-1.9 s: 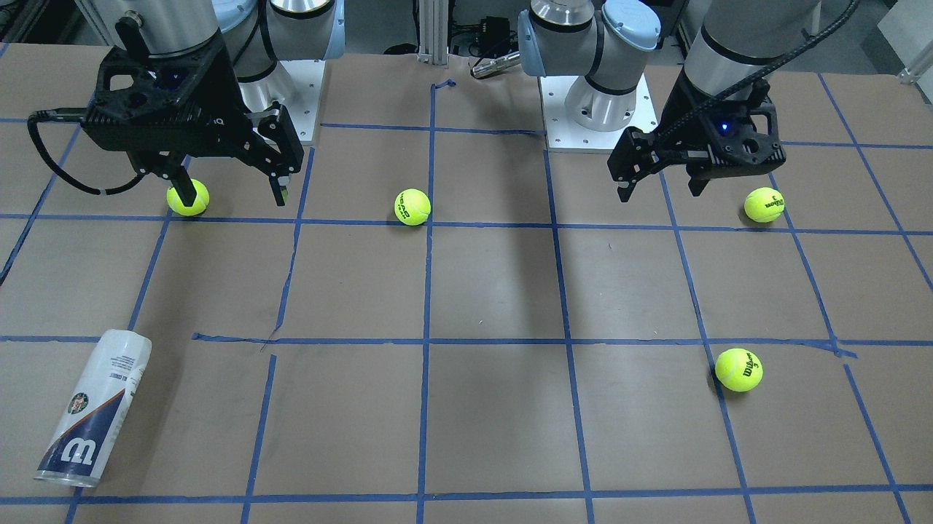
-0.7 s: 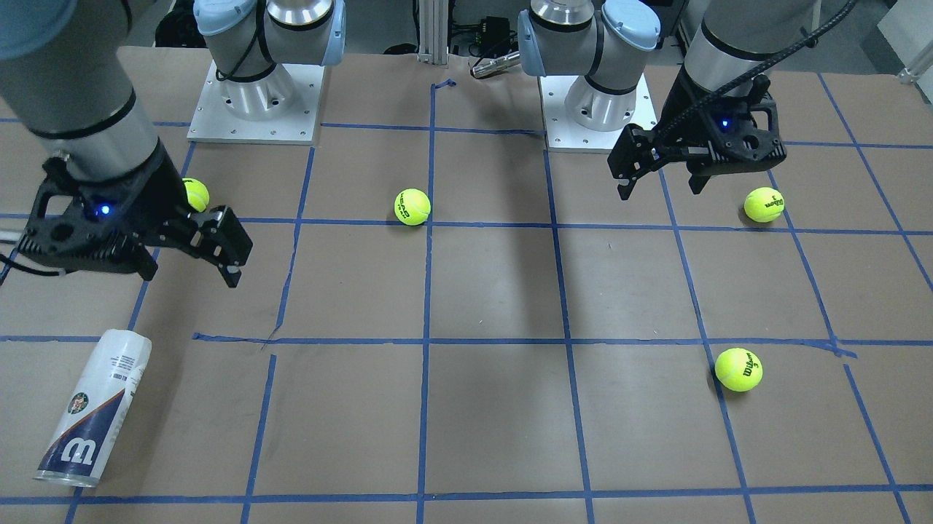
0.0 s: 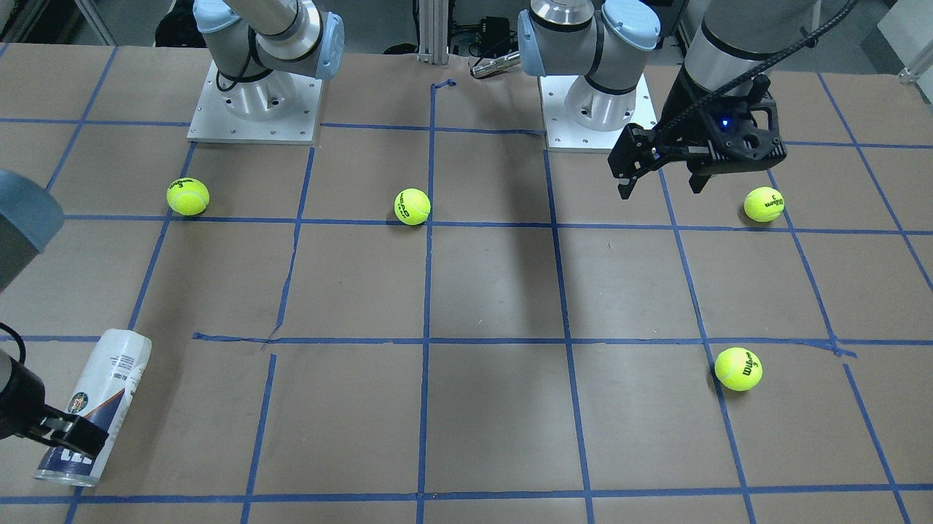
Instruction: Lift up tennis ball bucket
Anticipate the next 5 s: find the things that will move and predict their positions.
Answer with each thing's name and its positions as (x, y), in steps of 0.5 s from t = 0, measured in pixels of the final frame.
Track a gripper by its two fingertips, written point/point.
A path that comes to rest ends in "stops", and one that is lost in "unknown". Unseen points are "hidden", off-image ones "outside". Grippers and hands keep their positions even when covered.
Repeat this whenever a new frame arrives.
clear Wilson tennis ball can: (96, 408) (101, 407) (107, 406) (112, 405) (111, 405) (141, 398) (242, 374) (343, 349) (402, 337) (426, 337) (441, 344)
robot's left gripper: (690, 190)/(625, 196) (691, 189)/(626, 195) (691, 189)/(626, 195) (698, 189)/(633, 196) (707, 189)/(642, 196) (731, 188)/(667, 198) stops
robot's right gripper: (96, 449)/(30, 429) (95, 487)/(32, 471) (114, 484)/(51, 474) (122, 477)/(58, 476) (121, 476)/(63, 480) (129, 478)/(71, 486) (264, 448)/(209, 482) (429, 363)/(403, 410) (482, 326)/(479, 370) (501, 322)/(506, 362) (507, 319)/(513, 365)

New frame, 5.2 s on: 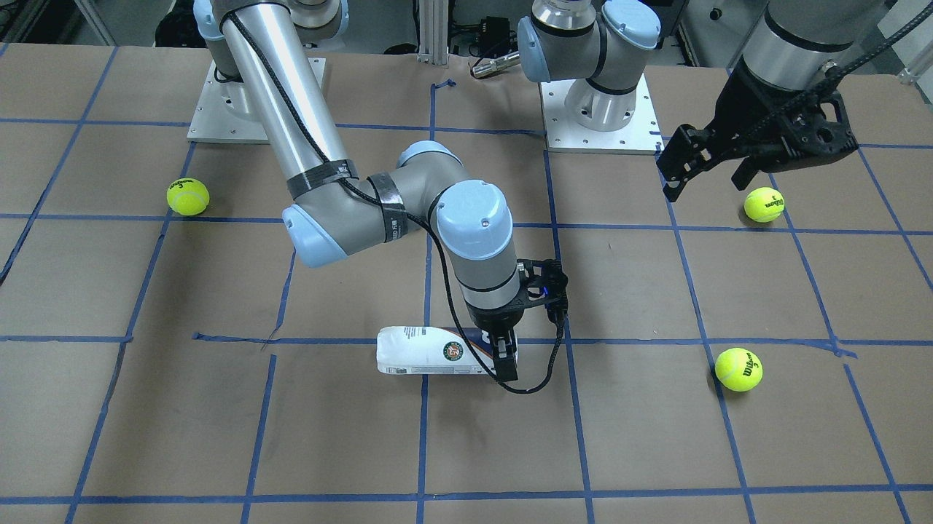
clear Wilson tennis ball can: (445, 351) (446, 347) (446, 345) (446, 345) (446, 345) (442, 345) (436, 346) (452, 354) (502, 372) (552, 391) (551, 397)
robot's left gripper: (733, 187)/(671, 198) (716, 214)/(657, 224) (664, 260)/(611, 263) (610, 298)/(564, 296) (561, 329)/(522, 324) (527, 340)/(490, 337) (501, 343)/(467, 341) (477, 345)/(466, 347) (489, 379)/(487, 381) (557, 385)/(553, 386) (569, 376)/(564, 375)
robot's right gripper: (506, 323)/(511, 372) (451, 336)/(440, 394) (308, 334)/(248, 392) (228, 225)/(140, 253) (235, 172)/(151, 183) (229, 162)/(144, 167) (227, 159)/(140, 164) (229, 161)/(143, 166) (228, 152)/(181, 155) (212, 155)/(212, 156) (211, 194)/(169, 197)

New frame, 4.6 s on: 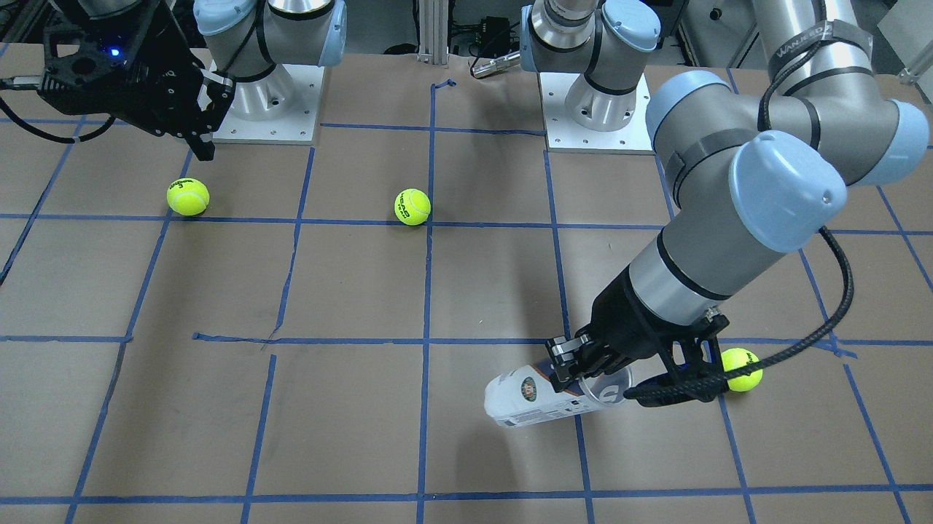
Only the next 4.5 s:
clear Wilson tennis ball can: (557, 393) (550, 397) (543, 401) (534, 403) (523, 403) (514, 398) (505, 390) (500, 384) stops
robot's left gripper: (564, 382)/(560, 383) (565, 377)/(560, 377) (529, 387)/(525, 387) (515, 384)/(511, 384) (506, 379)/(497, 377) (525, 377)/(479, 371) (541, 347)/(468, 337) (634, 285)/(554, 282) (723, 242)/(650, 250) (708, 222)/(641, 229)
robot's right gripper: (211, 157)/(211, 157) (214, 196)/(163, 200) (223, 210)/(139, 214) (219, 211)/(135, 214) (220, 211)/(136, 214) (219, 210)/(135, 212) (219, 210)/(135, 212) (215, 202)/(129, 205) (213, 186)/(126, 188) (216, 182)/(128, 184)

